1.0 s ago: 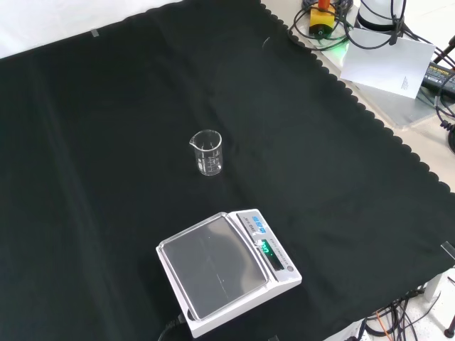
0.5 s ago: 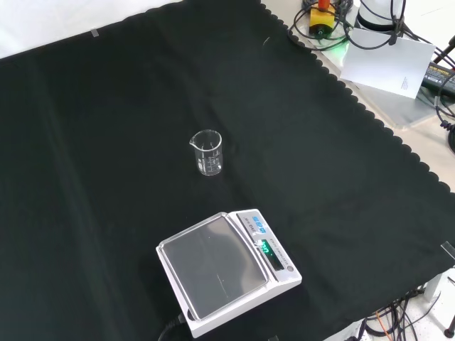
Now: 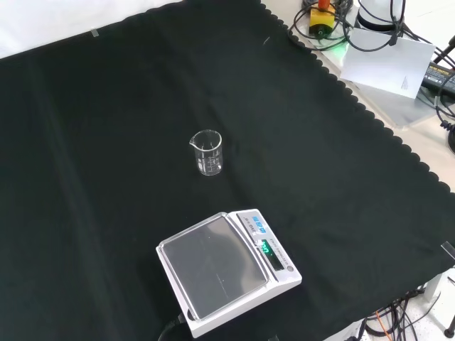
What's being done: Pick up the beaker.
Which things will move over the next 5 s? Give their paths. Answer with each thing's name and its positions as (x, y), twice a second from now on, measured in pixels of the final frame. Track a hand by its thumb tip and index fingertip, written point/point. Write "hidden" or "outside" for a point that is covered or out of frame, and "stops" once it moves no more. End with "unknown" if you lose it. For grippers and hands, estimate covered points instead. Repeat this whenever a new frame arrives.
white five-fingered robot hand: outside outside outside (231, 109)/(159, 103) (232, 129)/(164, 128) (234, 140)/(169, 142) (236, 148)/(172, 153) (236, 154)/(173, 160) (235, 161)/(173, 167) (233, 158)/(176, 169) (229, 157)/(187, 164)

